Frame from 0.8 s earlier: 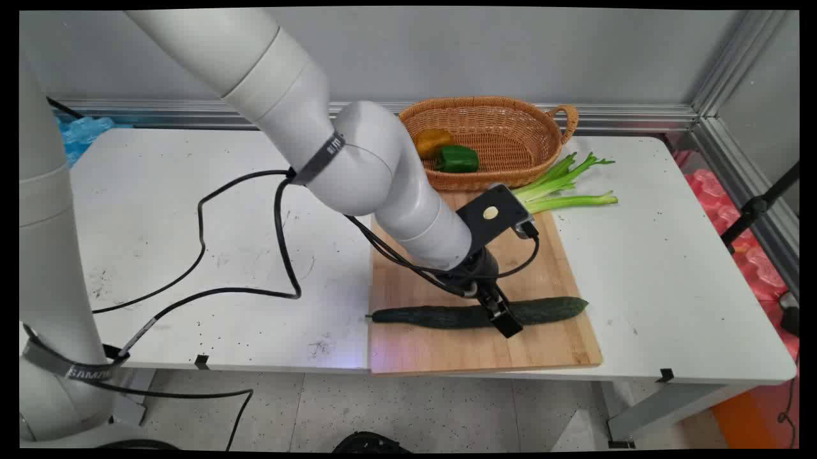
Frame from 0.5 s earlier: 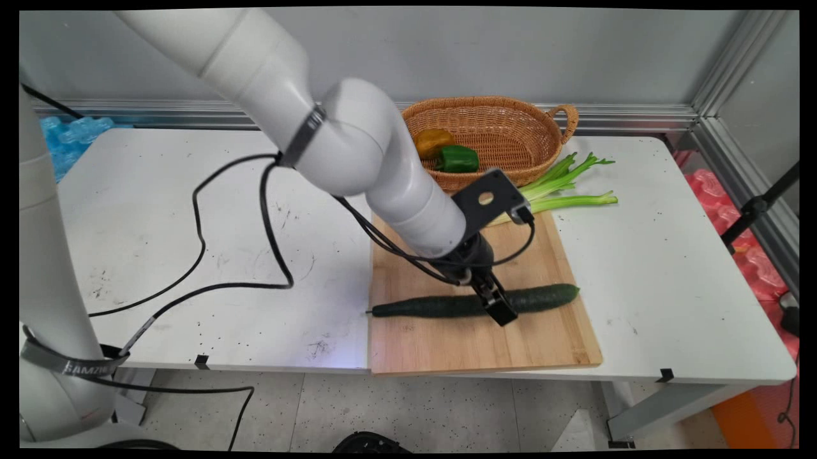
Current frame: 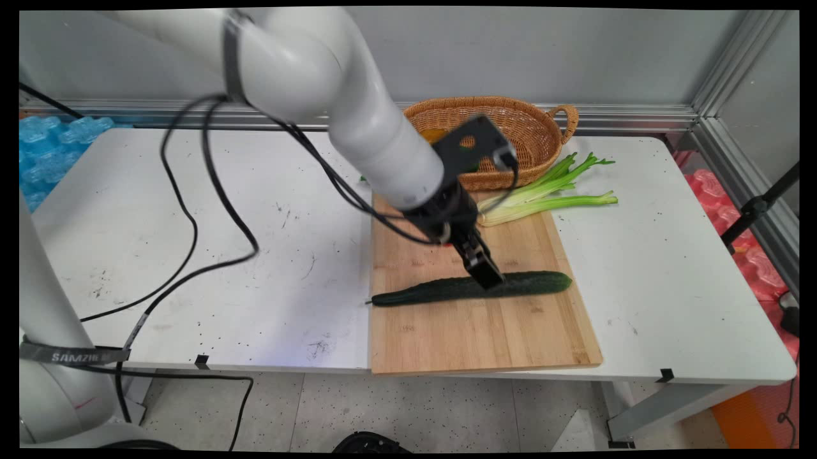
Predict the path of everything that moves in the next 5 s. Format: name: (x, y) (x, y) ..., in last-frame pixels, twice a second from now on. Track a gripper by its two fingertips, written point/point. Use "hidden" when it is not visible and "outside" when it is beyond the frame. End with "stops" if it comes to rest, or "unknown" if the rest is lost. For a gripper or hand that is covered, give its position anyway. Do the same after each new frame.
yellow-brown potato: (431, 143) (431, 143) (431, 143) (431, 143) (431, 143) (431, 143) (431, 143) (431, 143) (431, 142) (432, 139) (443, 117)
black two-finger gripper: (493, 284)/(483, 258) (466, 236)/(461, 216) (421, 190)/(419, 173) (388, 148)/(391, 138) (387, 120)/(393, 114) (399, 116)/(403, 108) (413, 131)/(413, 119) (426, 147)/(423, 129) (431, 150)/(428, 134) (432, 148)/(430, 132) (443, 127)/(439, 111)

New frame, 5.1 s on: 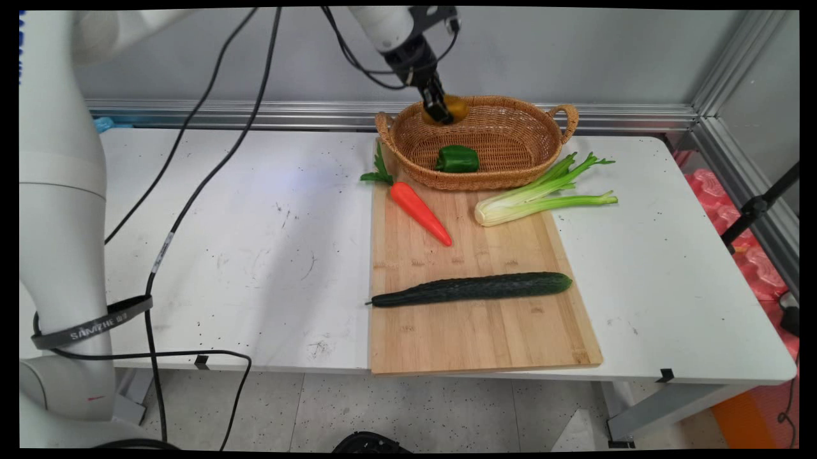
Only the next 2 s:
yellow-brown potato: (446, 111) (459, 99) (481, 136) (502, 180) (521, 218)
black two-finger gripper: (446, 121)/(442, 106) (461, 111)/(456, 94) (485, 148)/(479, 129) (506, 193)/(499, 172) (525, 232)/(517, 210)

